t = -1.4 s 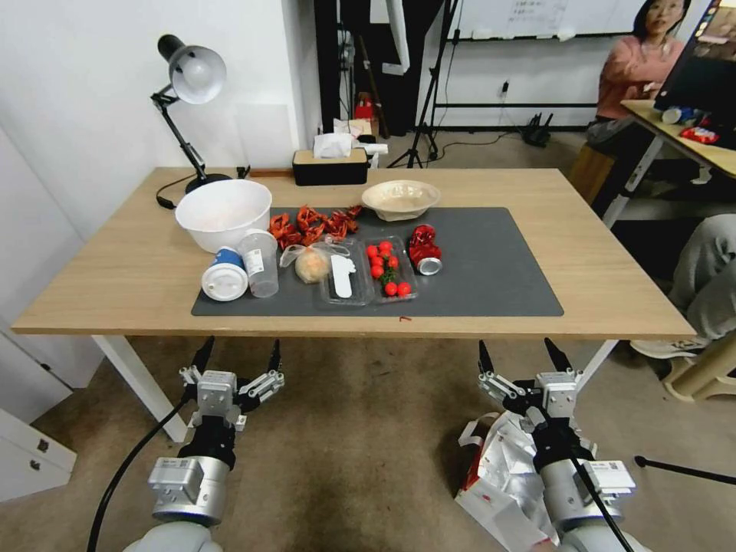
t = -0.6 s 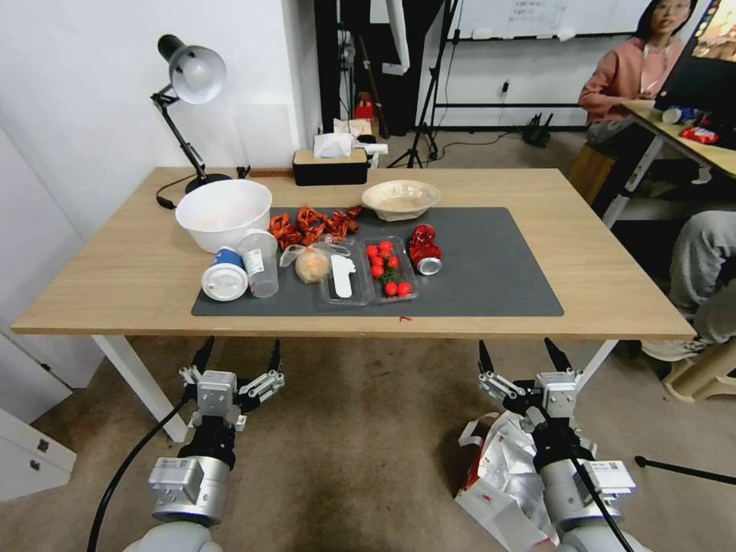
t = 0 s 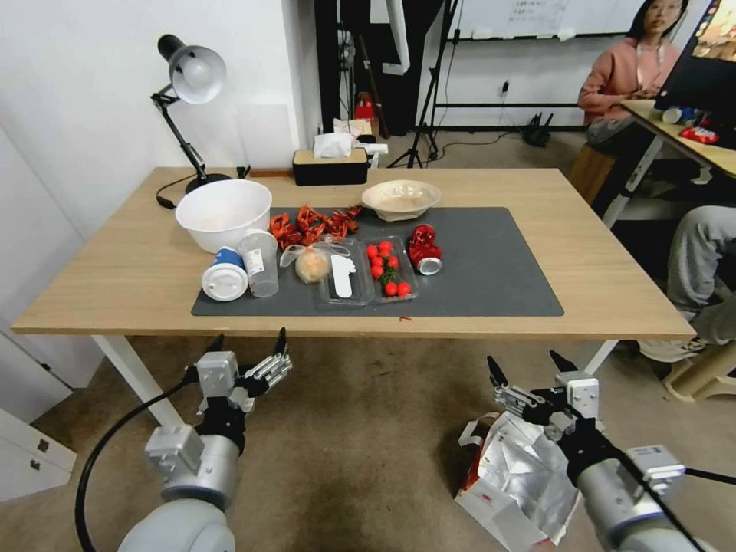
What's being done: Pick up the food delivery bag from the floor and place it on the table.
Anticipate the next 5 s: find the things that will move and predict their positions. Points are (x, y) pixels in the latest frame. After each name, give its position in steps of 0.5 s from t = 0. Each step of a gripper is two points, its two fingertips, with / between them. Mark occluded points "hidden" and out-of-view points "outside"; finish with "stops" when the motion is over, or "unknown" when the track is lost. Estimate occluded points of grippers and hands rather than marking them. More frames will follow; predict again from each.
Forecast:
red and white insulated delivery bag: (519, 480) (519, 479) (520, 479) (521, 478) (524, 477) (527, 474) (532, 472) (535, 469) (540, 465) (543, 462) (546, 460)
robot's left gripper: (226, 335)/(285, 328) (243, 333)/(299, 322) (242, 333)/(297, 323) (243, 333)/(298, 323) (241, 335)/(296, 324) (242, 336)/(297, 326) (243, 335)/(298, 325) (242, 336)/(297, 326) (244, 338)/(299, 328) stops

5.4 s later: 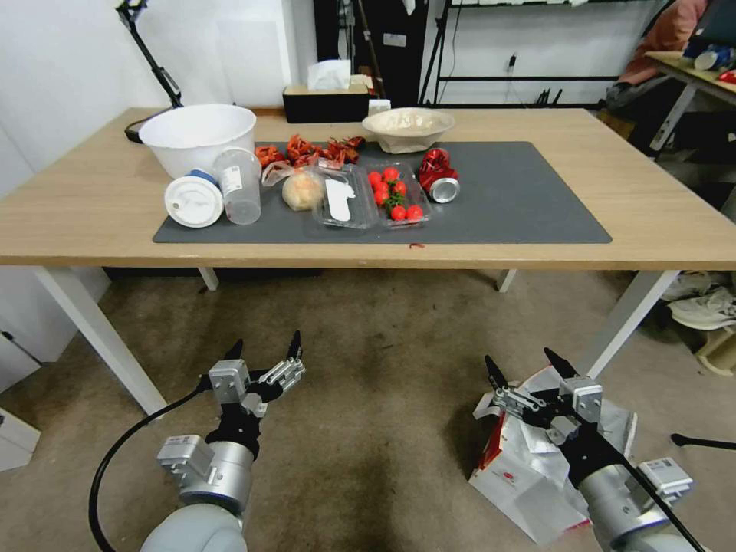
red and white insulated delivery bag: (549, 458) (552, 454) (555, 452) (560, 447) (564, 444) (567, 441) (571, 438) (576, 434) (580, 431) stops
robot's right gripper: (545, 350)/(488, 358) (544, 351)/(487, 359) (545, 352)/(488, 360) (546, 354)/(489, 362) (546, 355)/(489, 362) (545, 357)/(489, 365) (545, 357)/(488, 365) (545, 357)/(489, 365) (544, 360)/(489, 368) (545, 359)/(490, 367) (650, 330)/(581, 328)

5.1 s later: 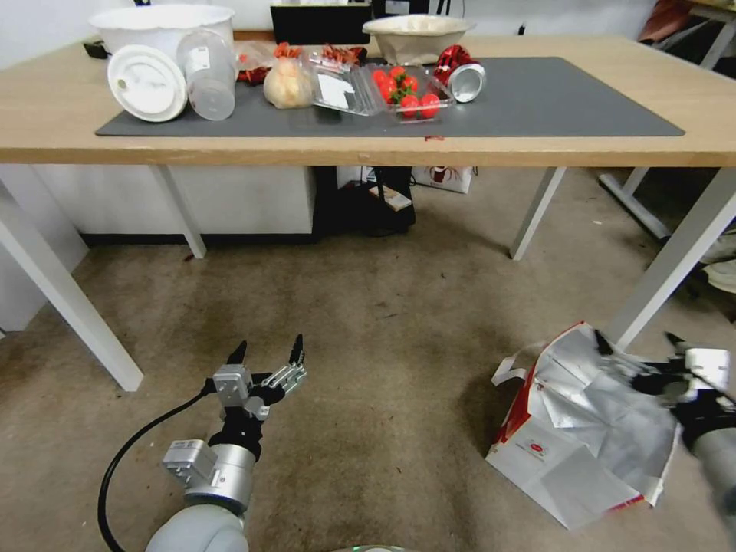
red and white insulated delivery bag: (583, 428) (583, 428) (583, 428) (583, 428) (585, 429) (590, 431) (581, 424) (548, 406) (528, 421) (536, 446) (535, 456)
robot's right gripper: (674, 338)/(603, 333) outside/(665, 393) (719, 438)/(646, 419) (697, 436)/(629, 419) (676, 439)/(635, 429) (657, 440)/(652, 439) (638, 421)/(638, 421) (583, 368)/(582, 368) (525, 342)/(525, 342) (537, 366)/(537, 366) (536, 378)/(536, 378)

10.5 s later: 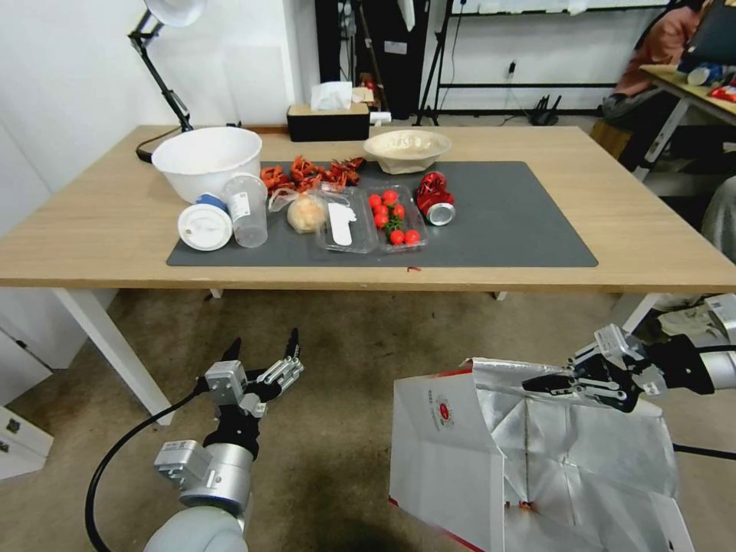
red and white insulated delivery bag: (529, 467) (530, 466) (530, 466) (530, 466) (529, 467) (529, 468) (529, 468) (528, 467) (528, 470) (521, 426) (508, 351)
robot's right gripper: (528, 387)/(528, 388) (529, 386)/(529, 386) (529, 385)/(529, 385) (529, 385)/(529, 385) (529, 387)/(529, 387) (528, 388)/(528, 388) (528, 387)/(528, 388) (528, 387)/(528, 387) (529, 391)/(529, 391) (532, 369)/(532, 369) (548, 273)/(548, 273)

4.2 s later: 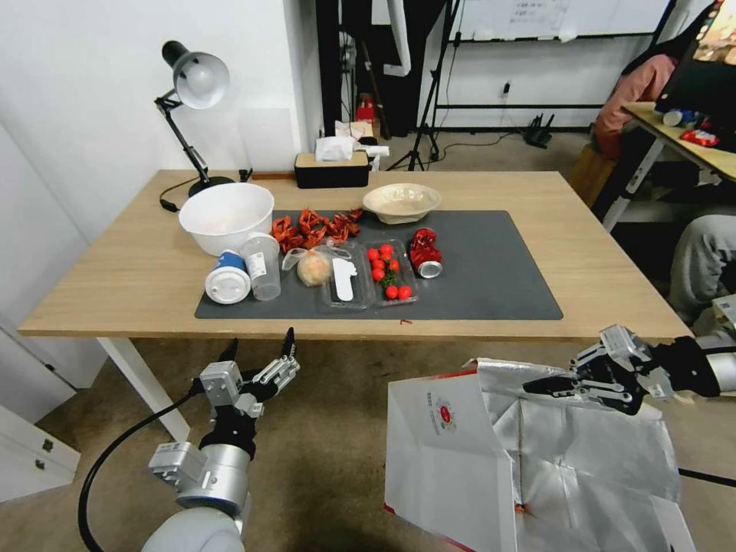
red and white insulated delivery bag: (528, 472) (516, 396) (504, 309) (503, 193) (543, 163) (584, 186) (590, 204) (593, 213) stops
robot's right gripper: (529, 390)/(529, 390) (538, 344)/(538, 344) (545, 211)/(545, 211) (567, 139)/(567, 139) (624, 121)/(624, 121) (652, 154)/(652, 154) (656, 181)/(656, 181) (659, 187)/(659, 187) (666, 191)/(666, 190) stops

